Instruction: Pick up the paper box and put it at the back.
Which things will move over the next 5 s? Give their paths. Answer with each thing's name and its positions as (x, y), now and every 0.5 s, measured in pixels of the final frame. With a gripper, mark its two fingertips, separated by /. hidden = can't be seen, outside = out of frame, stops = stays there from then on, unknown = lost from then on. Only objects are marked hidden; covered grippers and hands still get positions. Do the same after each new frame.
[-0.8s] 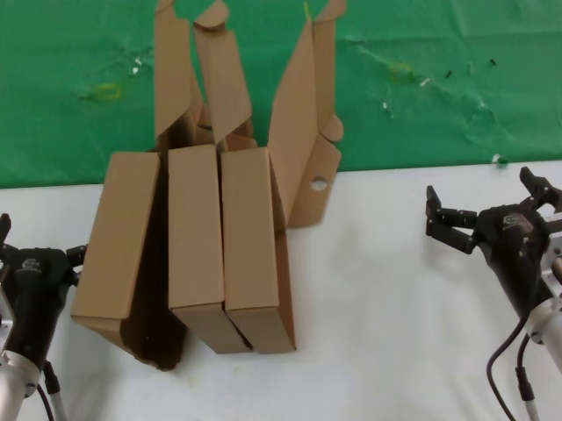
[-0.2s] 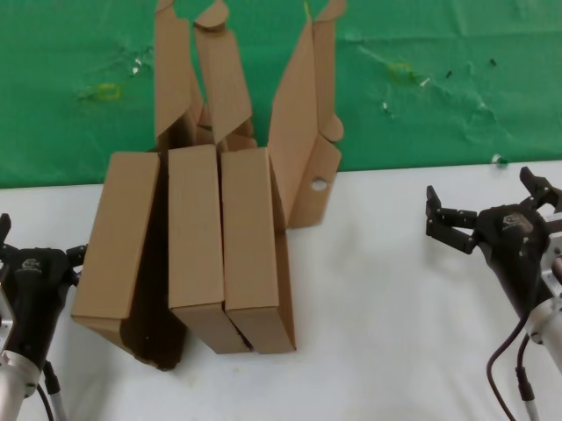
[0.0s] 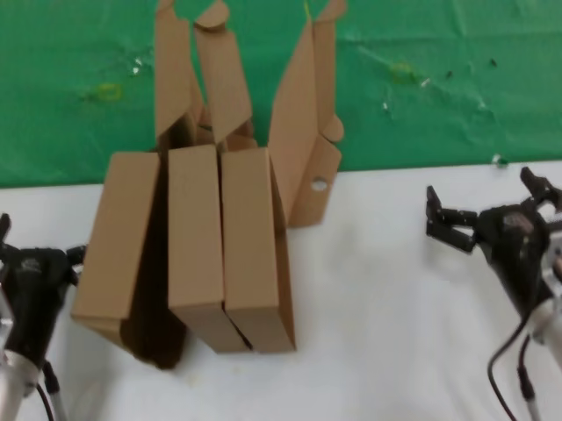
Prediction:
brown cardboard box with open lid: (279, 196) (279, 196) (279, 196) (279, 196) (279, 196) (279, 196) (293, 189) (352, 144) (456, 95) (482, 74) (457, 60)
robot's left gripper: (10, 221)/(111, 218) (12, 220)/(110, 217) (27, 214)/(99, 212) (44, 209)/(85, 208) (60, 206)/(72, 206) stops
robot's right gripper: (442, 186)/(537, 167) (419, 208)/(508, 142) (392, 360)/(428, 251) (320, 403)/(339, 292) (290, 395)/(306, 306) (284, 349)/(295, 300) (281, 325)/(285, 309) (349, 273)/(351, 265) (473, 187)/(474, 180) (500, 163)/(500, 156) (466, 136)/(466, 130)

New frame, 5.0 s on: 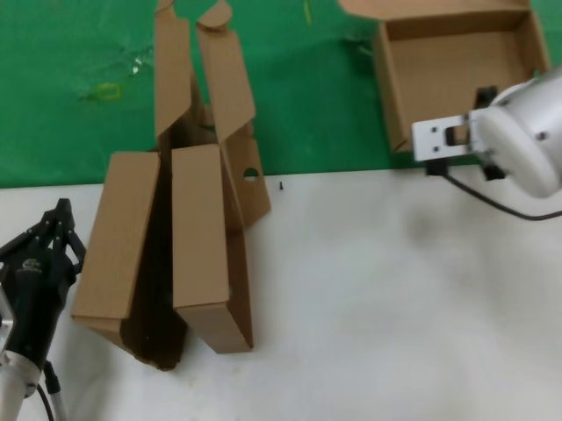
brown cardboard box with open lid: (457, 60) (414, 80) (406, 73) (403, 78) (400, 83) stops
robot's left gripper: (63, 206)/(69, 206) (63, 206)/(69, 206) (63, 206)/(69, 206) (63, 206)/(69, 206) (63, 206)/(69, 206) (62, 206)/(70, 206) (54, 207)/(77, 206) (34, 211)/(94, 210) (18, 217)/(106, 215) (10, 221)/(111, 218) (10, 221)/(111, 218)
robot's right gripper: (466, 136)/(466, 130) (417, 157)/(417, 151) (407, 149)/(407, 144) (403, 147)/(402, 131) (399, 93)/(406, 46) (412, 104)/(448, 17) (349, 140)/(391, 43) (316, 152)/(373, 59) (328, 148)/(404, 74) (381, 156)/(471, 113) (430, 182)/(523, 160)

